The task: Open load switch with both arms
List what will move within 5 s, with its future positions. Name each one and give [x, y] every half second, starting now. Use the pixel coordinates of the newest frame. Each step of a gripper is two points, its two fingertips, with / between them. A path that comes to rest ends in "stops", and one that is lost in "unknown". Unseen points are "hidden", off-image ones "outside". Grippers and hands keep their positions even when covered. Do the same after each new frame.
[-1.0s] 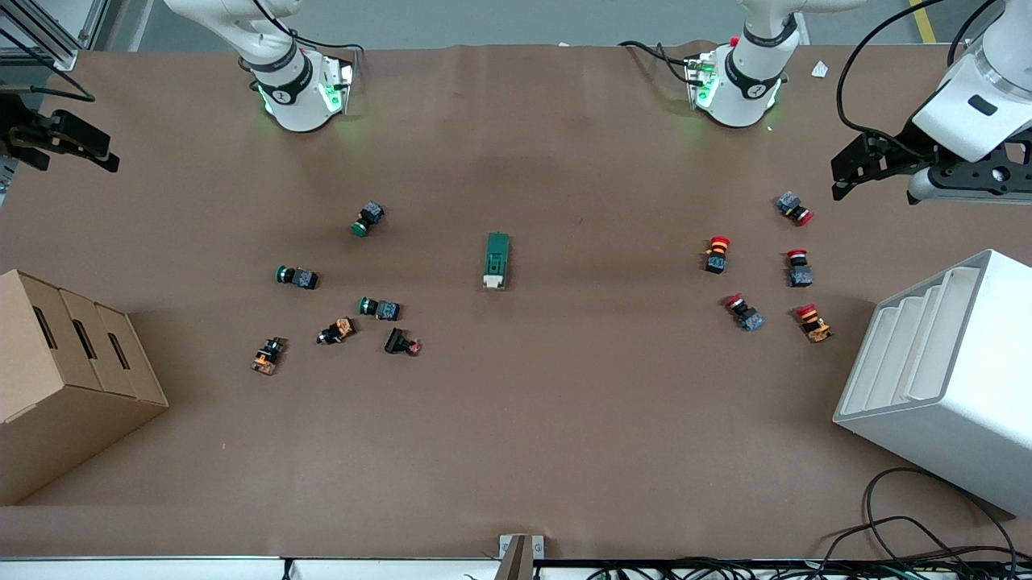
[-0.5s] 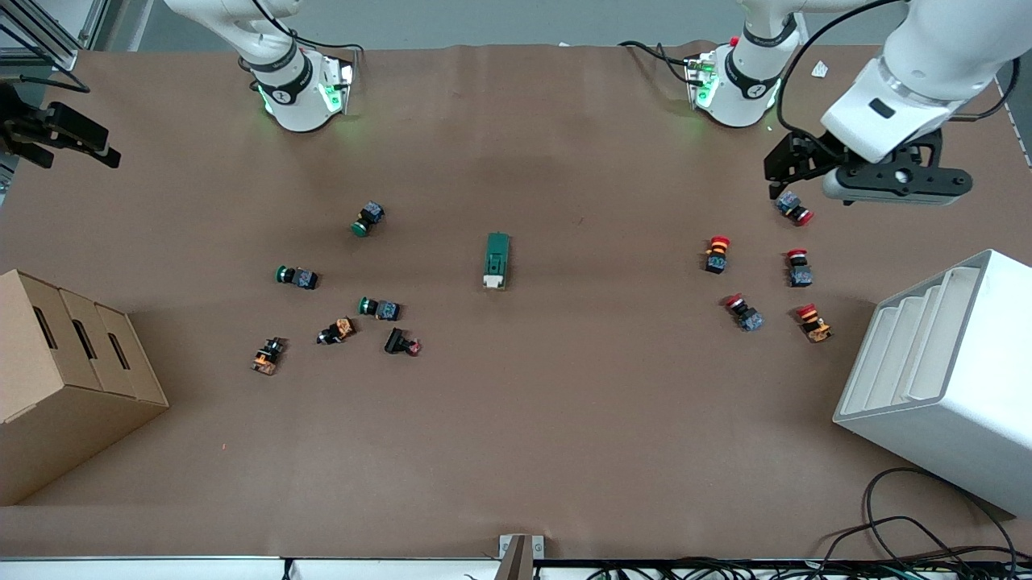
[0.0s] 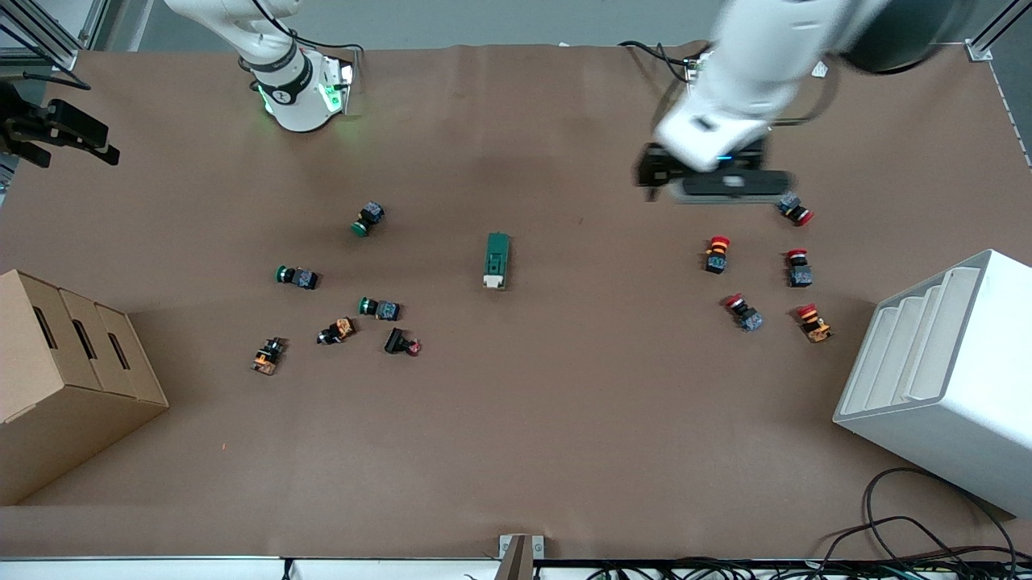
robot's left gripper: [649, 197]/[712, 196] [510, 200]/[561, 193] [468, 202]/[510, 194] [469, 215]/[508, 213] [476, 229]/[514, 232] [483, 234]/[521, 236] stops
robot's right gripper: [53, 162]/[117, 159] [53, 159]/[118, 156] [53, 159]/[117, 156] [61, 184]/[123, 182] [92, 251]/[149, 252] [178, 259]/[226, 272] [360, 246]/[390, 283] [457, 260]/[469, 301] [480, 252]/[489, 293] [483, 240]/[492, 281] [477, 219]/[490, 258]

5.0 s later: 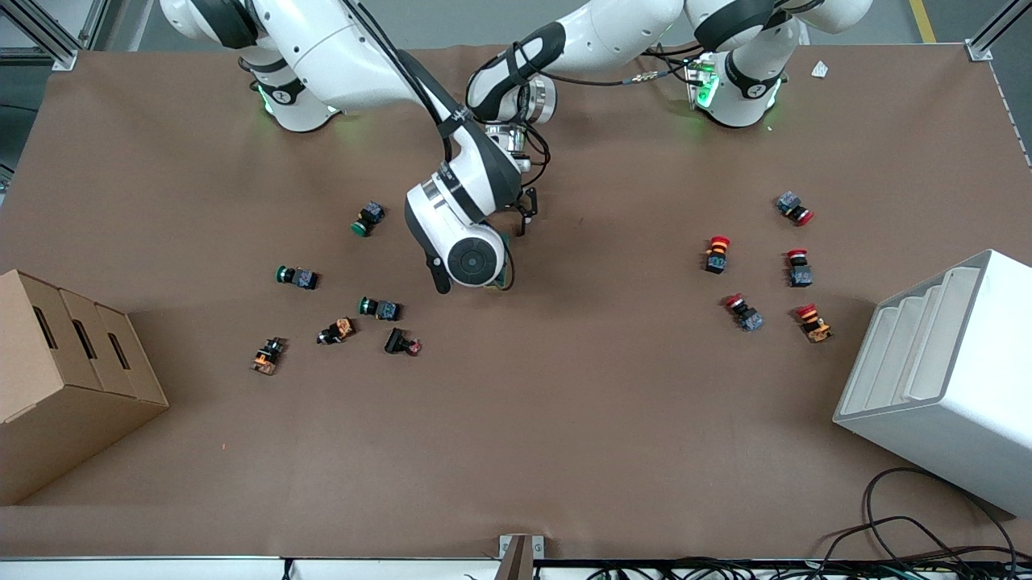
robot's left gripper: [483, 234]/[521, 236] [483, 234]/[522, 236] [483, 234]/[522, 236] [483, 234]/[522, 236] [486, 235]/[524, 236] [470, 233]/[511, 226] [488, 244]/[536, 227] [603, 258]/[665, 241] [759, 249]/[830, 246] [833, 201]/[905, 203] [851, 192]/[922, 195]
robot's right gripper: [477, 219]/[489, 259] [482, 207]/[497, 246] [483, 194]/[499, 232] [444, 210]/[469, 245] [294, 264]/[340, 286] [146, 290]/[199, 293] [74, 297]/[131, 299] [88, 287]/[145, 287] [80, 268]/[140, 268] [60, 232]/[122, 233] [42, 188]/[107, 188]

